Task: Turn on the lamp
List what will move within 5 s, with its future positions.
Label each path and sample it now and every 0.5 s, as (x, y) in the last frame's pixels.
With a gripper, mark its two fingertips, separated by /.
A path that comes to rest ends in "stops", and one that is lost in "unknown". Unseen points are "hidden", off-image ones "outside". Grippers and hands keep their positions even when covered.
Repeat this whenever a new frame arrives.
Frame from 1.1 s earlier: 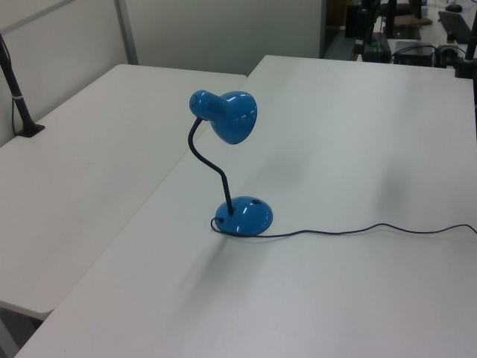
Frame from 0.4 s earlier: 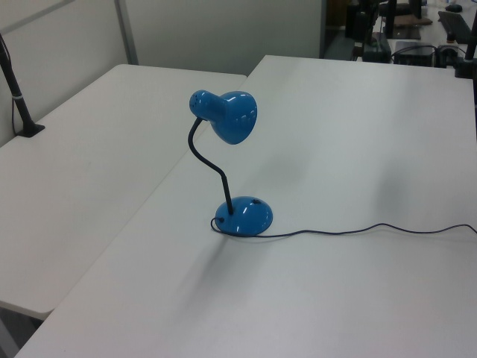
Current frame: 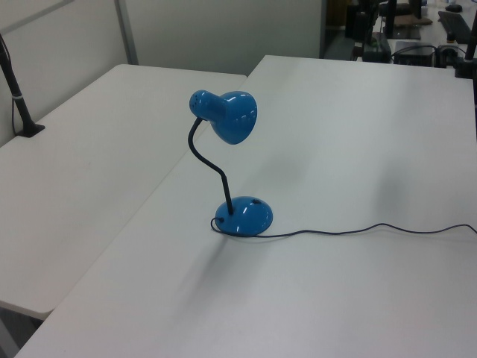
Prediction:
gripper: (367, 41)/(358, 55) (364, 45)/(361, 60) (342, 79)/(346, 94) (307, 130)/(307, 133) (275, 174)/(275, 174) (258, 191)/(258, 191) (257, 196)/(256, 196) (253, 200)/(253, 200) stops

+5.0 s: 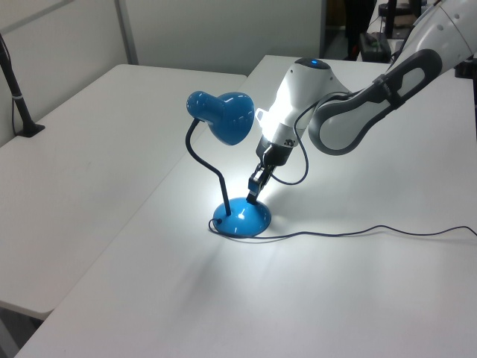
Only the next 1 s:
gripper: (251, 200)/(251, 201) (273, 202)/(272, 202) (334, 126)/(326, 138)

